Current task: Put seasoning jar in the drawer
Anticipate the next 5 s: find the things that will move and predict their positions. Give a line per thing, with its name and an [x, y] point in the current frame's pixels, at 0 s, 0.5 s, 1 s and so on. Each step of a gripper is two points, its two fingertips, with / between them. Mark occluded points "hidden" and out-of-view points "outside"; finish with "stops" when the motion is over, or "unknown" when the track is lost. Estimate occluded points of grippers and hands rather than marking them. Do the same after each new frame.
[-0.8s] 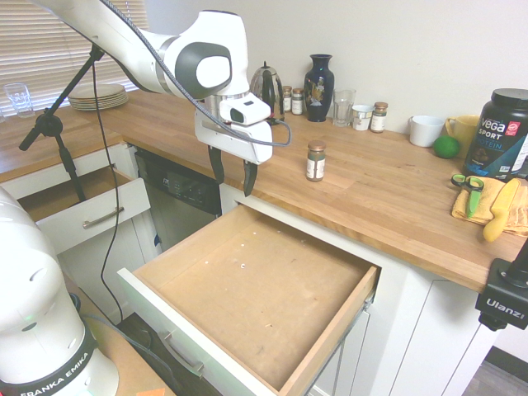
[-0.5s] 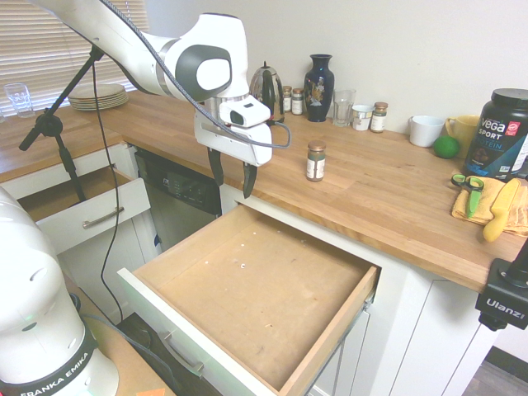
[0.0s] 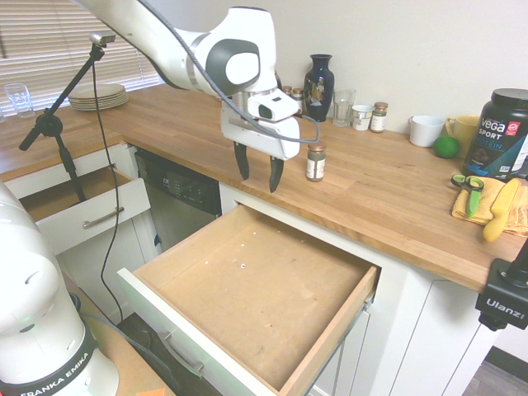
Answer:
seasoning jar with brown lid: [315, 161] [315, 161] [315, 161] [315, 161] [315, 161] [315, 161] [316, 154] [302, 152] [275, 177] [250, 215] [253, 234]
gripper: [275, 189]/[250, 178] [312, 181]/[288, 170] [324, 176]/[300, 167] [327, 176]/[303, 167] [327, 175]/[307, 168] [320, 173]/[309, 169] [321, 169]/[310, 165] [309, 161]/[298, 157] [277, 191]/[265, 186] [256, 232]/[244, 226] [263, 266]/[252, 260]

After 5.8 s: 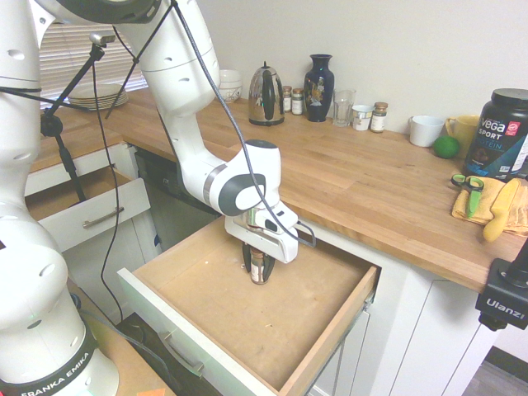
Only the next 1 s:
gripper: [264, 276]/[253, 270] [263, 276]/[250, 268] [266, 278]/[243, 264]

